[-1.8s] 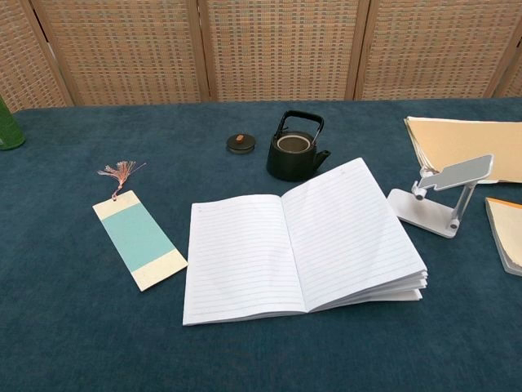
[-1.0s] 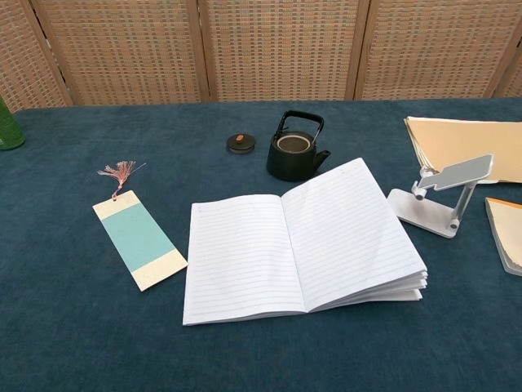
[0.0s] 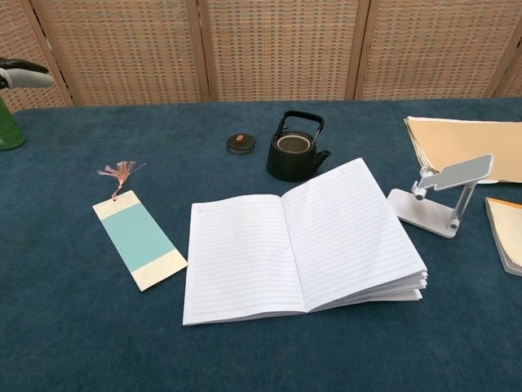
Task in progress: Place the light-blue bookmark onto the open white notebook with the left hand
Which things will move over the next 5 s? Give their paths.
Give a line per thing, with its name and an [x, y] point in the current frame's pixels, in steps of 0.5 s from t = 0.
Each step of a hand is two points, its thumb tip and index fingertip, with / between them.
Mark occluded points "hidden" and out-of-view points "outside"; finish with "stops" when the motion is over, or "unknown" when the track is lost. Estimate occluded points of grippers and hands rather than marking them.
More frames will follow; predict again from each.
light-blue bookmark with pink tassel: [139, 237] [139, 237] [139, 237] [139, 237] [139, 237] [139, 237] [139, 237] [139, 237] [139, 237] [137, 238] [148, 223]
left robot hand: [0, 171]/[53, 82] [30, 218]/[98, 153] [60, 231]/[126, 179] [87, 241]/[151, 200] [103, 248]/[164, 212] [111, 252]/[170, 218] [115, 253]/[164, 225] [116, 254]/[163, 228] [116, 254]/[163, 228] [116, 255]/[161, 229] [126, 240]/[173, 215]

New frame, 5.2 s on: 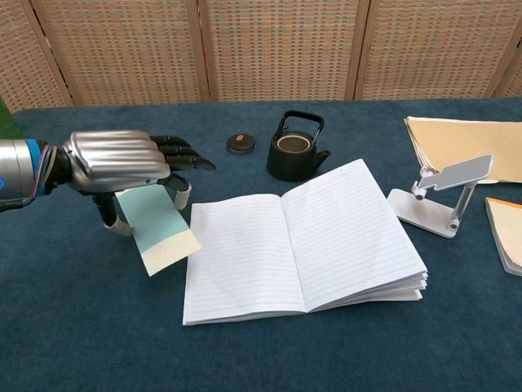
light-blue bookmark with pink tassel: [153, 216] [221, 213] [244, 231] [258, 240] [266, 244] [268, 246] stops
left robot hand: [131, 234]/[179, 209] [198, 226]/[246, 205] [220, 239]/[269, 224] [233, 245]/[283, 232] [240, 247]/[302, 232] [247, 234]/[315, 214] [235, 223]/[288, 227] [229, 226]/[269, 248] [233, 233]/[267, 256] [237, 233]/[269, 257] [242, 231]/[274, 254]

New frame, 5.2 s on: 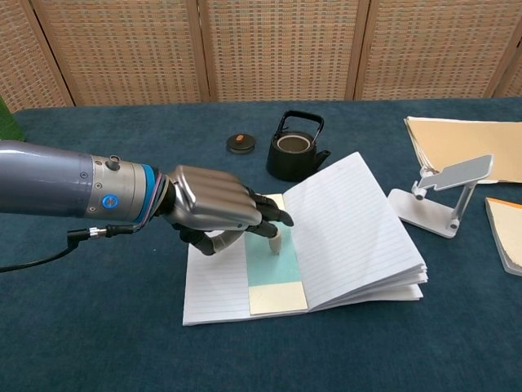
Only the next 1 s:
left robot hand: [244, 229]/[276, 252] [241, 184]/[292, 172] [85, 150]/[113, 48]

